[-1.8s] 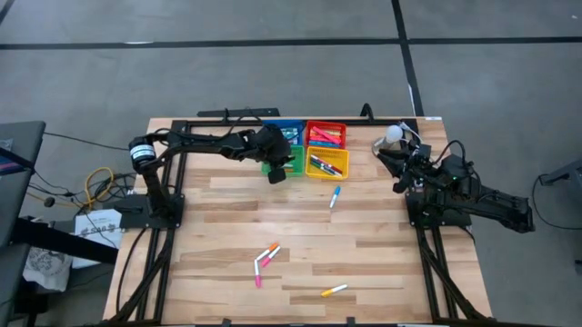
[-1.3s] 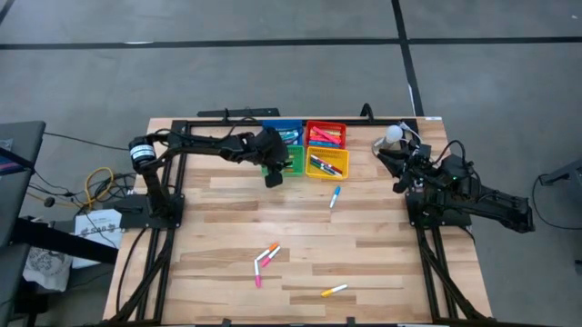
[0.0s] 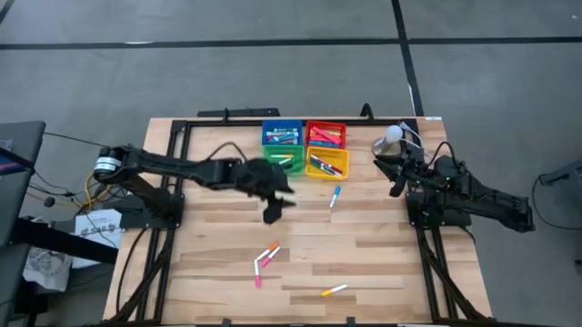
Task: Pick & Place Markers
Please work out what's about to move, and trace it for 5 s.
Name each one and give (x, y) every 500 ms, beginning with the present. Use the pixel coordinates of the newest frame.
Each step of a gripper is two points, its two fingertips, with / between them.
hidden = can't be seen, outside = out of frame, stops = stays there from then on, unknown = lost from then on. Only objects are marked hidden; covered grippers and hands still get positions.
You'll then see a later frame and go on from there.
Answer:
robot's left gripper: (295, 192)/(295, 203) (292, 221)/(292, 232) (291, 226)/(291, 237) (285, 234)/(287, 244) (279, 244)/(282, 253) (271, 243)/(275, 249) (266, 245)/(272, 252) (265, 246)/(270, 253) stops
robot's right gripper: (373, 160)/(375, 157) (372, 164)/(373, 161) (371, 172)/(371, 168) (369, 175)/(369, 170) (369, 176)/(369, 171) (369, 176)/(369, 171) stops

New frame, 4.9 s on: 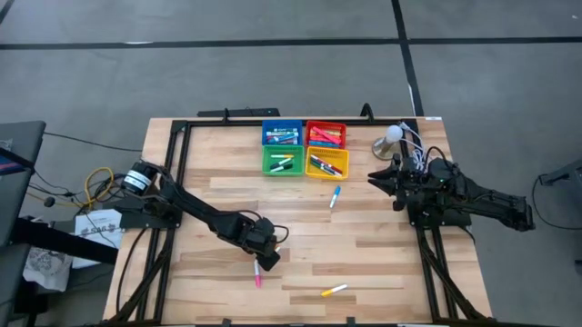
orange-capped marker: hidden hidden (266, 244) (264, 234) (262, 224) (266, 220) (274, 221) (281, 221) (282, 199) (278, 162) (277, 136)
robot's left gripper: (262, 247)/(268, 254) (262, 239)/(267, 245) (260, 238)/(264, 243) (259, 237)/(260, 239) (264, 218)/(266, 220) (271, 220)/(272, 222) (270, 212)/(268, 214) (273, 210)/(271, 212) (293, 217)/(293, 219) (289, 164)/(289, 166) (282, 131)/(283, 134)

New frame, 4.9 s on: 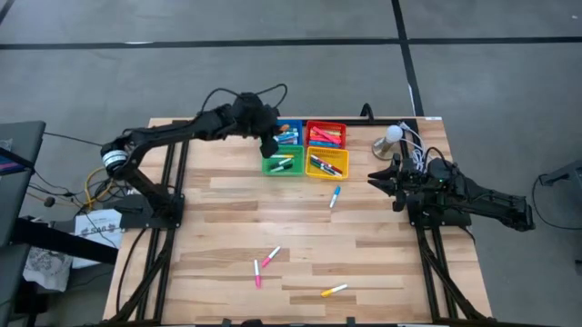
orange-capped marker: (276, 134) (279, 152) (281, 161) (283, 165) stops
robot's left gripper: (282, 130)/(283, 132) (286, 152)/(287, 154) (287, 159)/(287, 161) (287, 159)/(288, 165) (289, 150)/(292, 158) (282, 197)/(285, 204) (270, 235)/(273, 240) (254, 251)/(258, 256) (270, 258)/(273, 263) (272, 249)/(280, 257) (273, 254)/(278, 262)

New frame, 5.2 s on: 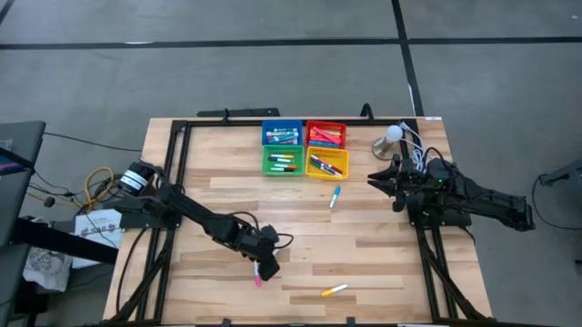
pink-capped marker: (270, 256) (272, 257) (273, 258) (273, 258) hidden hidden (284, 212) (285, 183) (294, 188) (303, 193) (308, 196)
robot's left gripper: (271, 256)/(276, 264) (271, 254)/(276, 262) (270, 255)/(272, 259) (271, 252)/(272, 254) (272, 225)/(273, 227) (274, 224)/(276, 226) (289, 210)/(290, 211) (286, 176)/(286, 178) (298, 195)/(298, 197) (296, 183)/(297, 187) (293, 174)/(293, 177)

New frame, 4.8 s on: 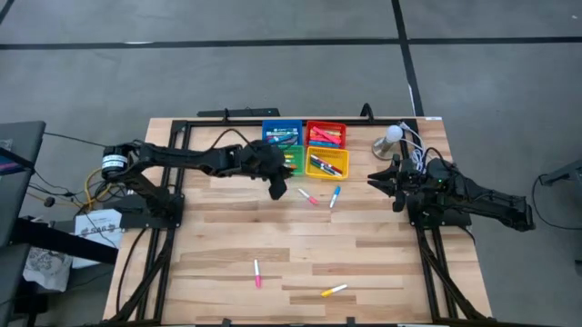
pink-capped marker: (308, 196) (308, 196) (308, 196) (308, 196) (308, 197) (307, 198) (306, 197) (305, 196) (298, 186) (286, 158) (281, 161)
robot's left gripper: (292, 171)/(293, 175) (296, 171)/(296, 178) (314, 187)/(313, 198) (308, 191)/(307, 199) (310, 194)/(309, 202) (311, 196)/(310, 204) (310, 198)/(308, 205) (310, 203)/(309, 206) (306, 186)/(305, 189) (288, 155)/(288, 159) (285, 156)/(285, 159)

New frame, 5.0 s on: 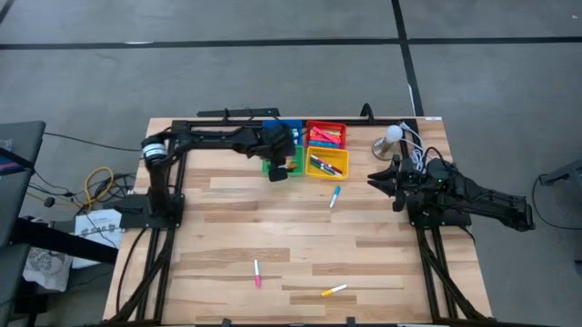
robot's left gripper: (285, 156)/(285, 159) (286, 162)/(286, 166) (288, 153)/(289, 163) (274, 151)/(278, 164) (256, 218)/(258, 228) (237, 267)/(245, 272) (253, 272)/(263, 274) stops

